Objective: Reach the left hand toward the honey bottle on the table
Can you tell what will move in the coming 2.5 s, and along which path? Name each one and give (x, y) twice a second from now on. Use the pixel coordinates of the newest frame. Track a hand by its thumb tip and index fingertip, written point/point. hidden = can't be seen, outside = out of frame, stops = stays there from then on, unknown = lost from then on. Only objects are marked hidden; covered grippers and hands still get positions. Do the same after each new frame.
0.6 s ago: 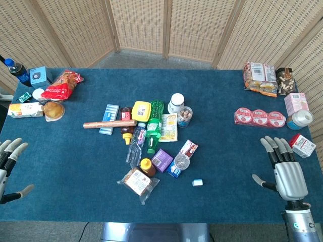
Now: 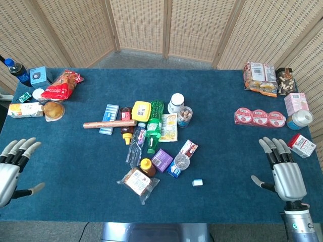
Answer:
honey bottle with yellow cap: (148, 167) (148, 167) (148, 167) (148, 167) (149, 166) (147, 159)
left robot hand: (44, 184)/(40, 143) (79, 175)/(82, 137) (111, 174)/(118, 137) (134, 175)/(144, 139) (147, 174)/(155, 146) (151, 165)/(150, 150)

